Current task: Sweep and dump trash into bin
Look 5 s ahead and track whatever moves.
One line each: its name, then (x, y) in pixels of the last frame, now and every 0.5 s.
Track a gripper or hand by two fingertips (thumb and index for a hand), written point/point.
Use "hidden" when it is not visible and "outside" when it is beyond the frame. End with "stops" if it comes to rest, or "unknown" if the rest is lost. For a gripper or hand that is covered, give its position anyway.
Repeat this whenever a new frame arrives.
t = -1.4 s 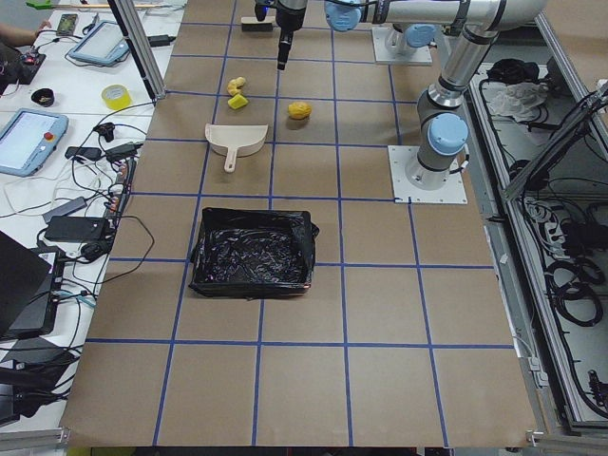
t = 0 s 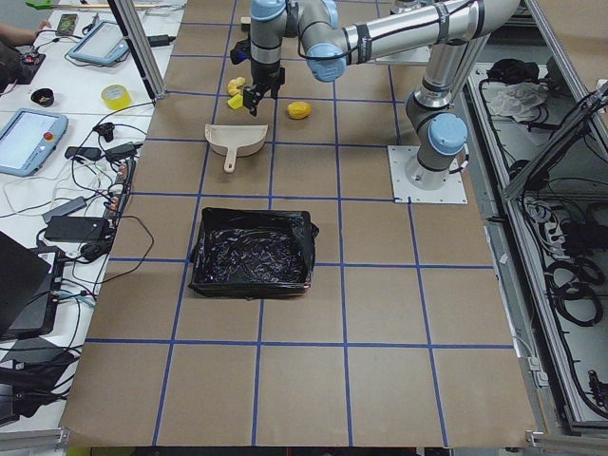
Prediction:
hand brush with black bristles: (263, 22) (263, 22) (263, 22) (263, 22) (261, 23) (263, 37) (258, 58) (251, 81) (248, 91) stops
robot's left gripper: (255, 115)/(273, 100) (228, 139)/(255, 133) (217, 152)/(244, 152) (212, 158)/(239, 158) (219, 164)/(243, 163) (225, 164)/(238, 164) (228, 163)/(237, 163) (229, 158)/(238, 158) stops
robot's right gripper: (295, 3)/outside (295, 17)/(293, 7) (295, 22)/(293, 15) (295, 21)/(294, 18) (294, 23)/(294, 19) (297, 39)/(297, 35) (289, 63)/(288, 58) (287, 80)/(286, 75) (286, 98)/(285, 93) (287, 96)/(286, 91) (278, 82)/(277, 76)

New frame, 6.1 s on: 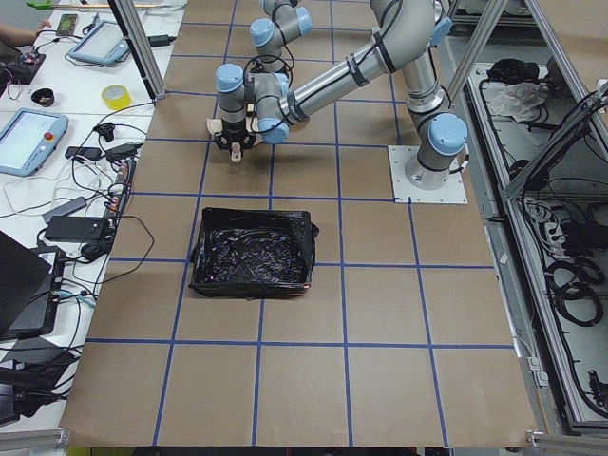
beige dustpan: (237, 133) (237, 133) (237, 133) (256, 140) (275, 146) (283, 145) (284, 145) (282, 146) (279, 146) stops
hand brush with black bristles: (243, 107) (244, 99) (244, 90) (268, 75) (295, 71) (315, 87) (312, 102) (301, 106) (294, 101) (286, 97) (275, 78)
orange-yellow bread roll: hidden hidden hidden hidden hidden (298, 115) (296, 120) (293, 125) (291, 129) (288, 134) (286, 137)
robot's left gripper: (233, 156)/(242, 156) (233, 155)/(242, 155) (233, 154)/(241, 154) (248, 165)/(257, 165) (271, 168)/(280, 168) (279, 166)/(288, 166) (278, 167)/(287, 167) (278, 168)/(286, 167) (276, 166)/(285, 166) (271, 166)/(280, 166) (270, 167)/(279, 167)
robot's right gripper: (289, 108)/(288, 103) (292, 115)/(291, 110) (288, 89)/(287, 84) (304, 65)/(304, 60) (335, 71)/(335, 66) (359, 90)/(360, 85) (351, 108)/(352, 103) (336, 122)/(337, 118) (332, 125)/(333, 121) (328, 109)/(329, 104) (318, 85)/(318, 80)

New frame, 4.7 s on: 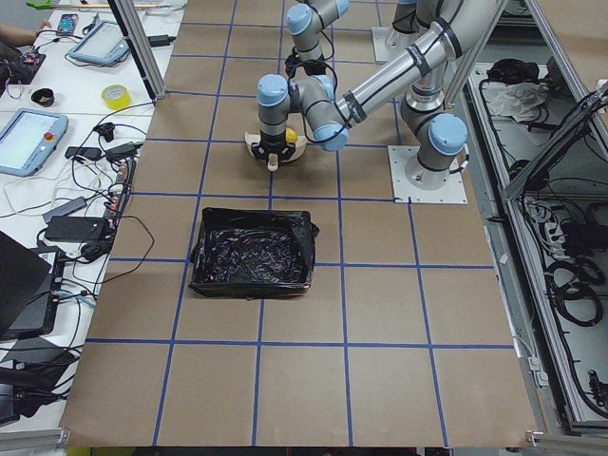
beige dustpan: (275, 147) (275, 148) (273, 148) (269, 149) (265, 149) (260, 149) (257, 163) (257, 184) (266, 219) (275, 255) (277, 260)
hand brush with black bristles: (282, 95) (269, 61) (257, 28) (258, 25) (259, 22) stops
yellow and green sponge: hidden hidden hidden hidden hidden (256, 146) (254, 162) (255, 184) (263, 216) (271, 248) (277, 262)
small croissant: hidden hidden hidden hidden hidden (261, 143) (263, 157) (267, 177) (275, 209) (283, 241) hidden
orange-yellow bread roll: (287, 136) (286, 137) (285, 139) hidden hidden hidden hidden (269, 159) (279, 191) (289, 222) hidden
robot's left gripper: (270, 166)/(279, 166) (271, 166)/(280, 166) (271, 165)/(280, 164) (270, 165)/(279, 164) (269, 165)/(278, 164) (267, 167)/(276, 164) (273, 179)/(283, 174) (290, 212)/(299, 205) (309, 255)/(317, 246) (313, 272)/(322, 263) (302, 267)/(313, 260)
robot's right gripper: (325, 102)/(326, 97) (308, 65)/(308, 60) (291, 31)/(292, 27) (290, 18)/(291, 14) (289, 17)/(289, 13) (291, 19)/(291, 16) (293, 20)/(293, 17) (292, 21)/(292, 13) (289, 15)/(289, 4) outside outside

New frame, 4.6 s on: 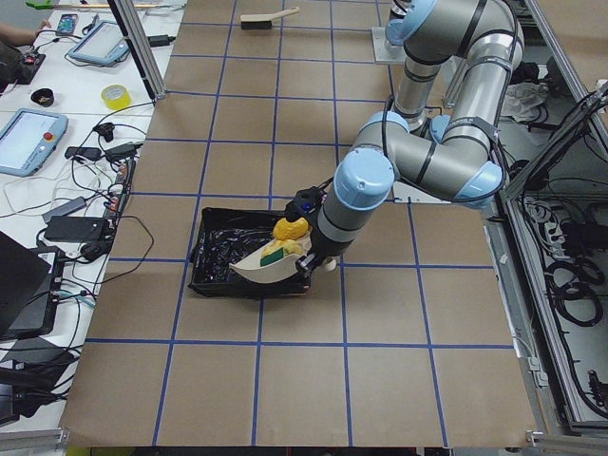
beige dustpan: (276, 262) (278, 259) (279, 256) (272, 239) (257, 207) (242, 174) (234, 153) (235, 147) (236, 141) stops
yellow and green sponge: (273, 255) (279, 264) (285, 273) (285, 278) (280, 278) (276, 279) stops
robot's left gripper: (309, 270)/(319, 262) (301, 265)/(312, 259) (290, 263)/(304, 258) (264, 241)/(279, 238) (248, 227)/(263, 226) (230, 182)/(243, 184) (223, 137)/(235, 138) (219, 135)/(229, 135) (219, 143)/(229, 144) (223, 146)/(232, 147) (220, 144)/(236, 146)

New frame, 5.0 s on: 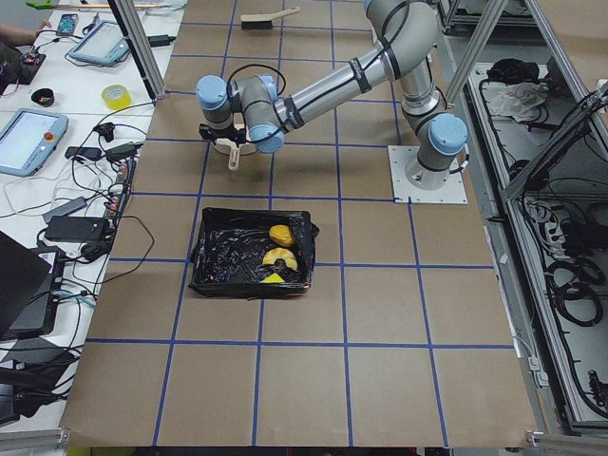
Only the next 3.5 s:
person's hand: (44, 28)/(49, 23) (44, 28)/(49, 23) (38, 22)/(44, 17) (29, 12)/(35, 8) (55, 13)/(66, 11) (58, 14)/(69, 11) (56, 15)/(65, 11) (54, 15)/(62, 10)
robot's left gripper: (220, 144)/(236, 146) (218, 118)/(243, 118) (234, 88)/(259, 80) (254, 71)/(272, 57) (267, 68)/(274, 50) (275, 66)/(277, 47) (281, 67)/(282, 48) (280, 69)/(281, 49)

